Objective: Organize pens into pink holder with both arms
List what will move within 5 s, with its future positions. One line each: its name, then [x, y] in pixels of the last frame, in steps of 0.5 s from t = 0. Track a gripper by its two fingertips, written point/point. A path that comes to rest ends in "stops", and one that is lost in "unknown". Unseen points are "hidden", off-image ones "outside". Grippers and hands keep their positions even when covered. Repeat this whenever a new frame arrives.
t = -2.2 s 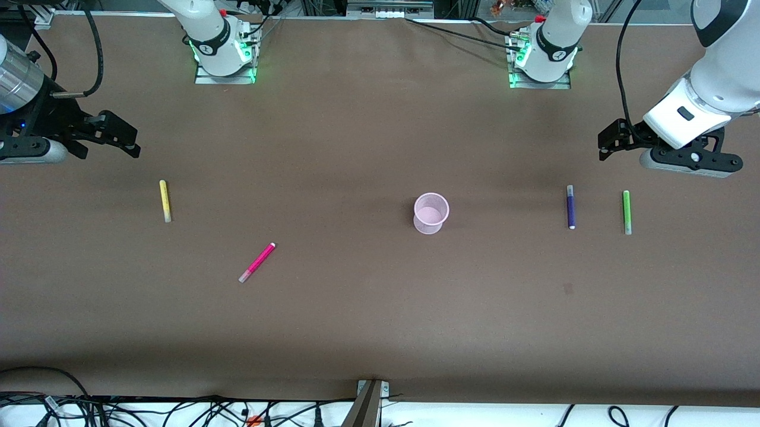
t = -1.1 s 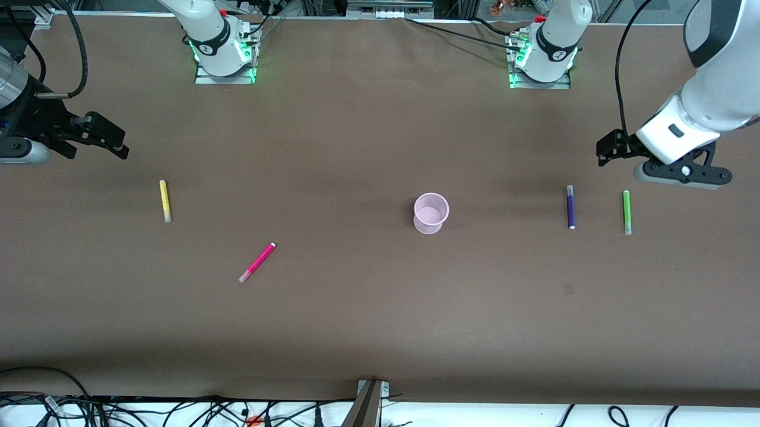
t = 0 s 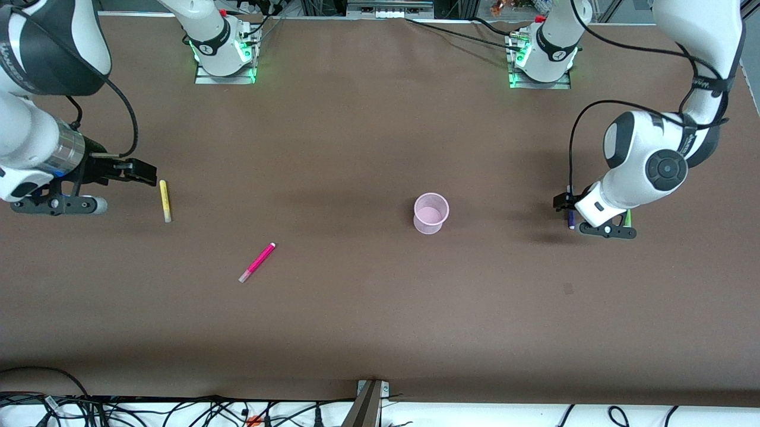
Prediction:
pink pen: [258, 262] [258, 262] [258, 262] [258, 262] [257, 262] [257, 262] [256, 261] [263, 243] [275, 229] [295, 223] [302, 223]
purple pen: [570, 206] [570, 206] [570, 206] [571, 206] [576, 207] [583, 208] [565, 178] [510, 183] [462, 191] [430, 205] [429, 209]
robot's left gripper: [558, 208]/[591, 211] [555, 215]/[586, 217] [554, 215]/[583, 218] [564, 222]/[580, 224] [568, 223]/[574, 224] [575, 226]/[582, 228] [549, 199]/[556, 202] [488, 186]/[492, 191] [446, 197]/[446, 204] [418, 194]/[417, 202] [424, 201]/[422, 207]
robot's right gripper: [108, 180]/[152, 182] [142, 184]/[179, 190] [205, 206]/[235, 220] [249, 231]/[273, 247] [255, 238]/[274, 253] [264, 245]/[271, 250] [266, 243]/[271, 247] [270, 228]/[274, 232] [282, 205]/[285, 210] [303, 204]/[305, 210] [308, 205]/[310, 212]

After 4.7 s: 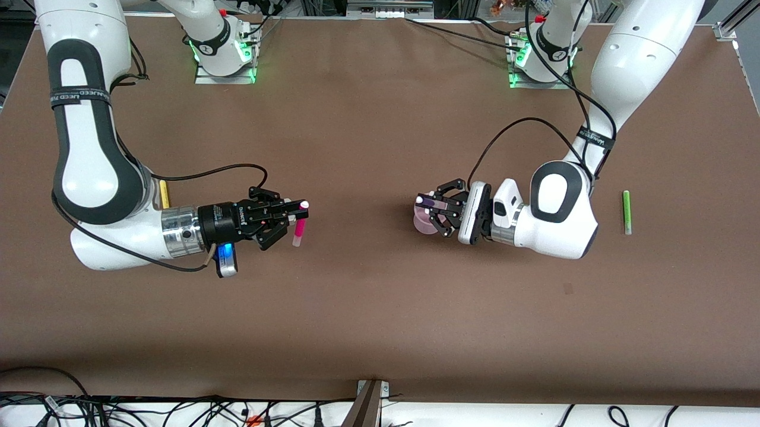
pink pen: [300, 223] [304, 223] [311, 223] [364, 223] [429, 204] [441, 202] [441, 205] [440, 207] [437, 208] stops
robot's left gripper: [419, 196]/[417, 204] [424, 199]/[422, 207] [447, 179]/[435, 211] [498, 173]/[492, 210] [560, 189]/[573, 224] [597, 171]/[632, 199] [609, 164]/[656, 170] [619, 152]/[666, 156] [622, 163]/[668, 167] stops
robot's right gripper: [307, 204]/[309, 211] [309, 205]/[310, 213] [315, 205]/[316, 212] [368, 211]/[370, 218] [449, 189]/[450, 195] [458, 183]/[459, 189] [457, 189]/[458, 195] [454, 196]/[456, 202] [452, 191]/[457, 211] [412, 212]/[425, 236] [303, 208]/[328, 224]

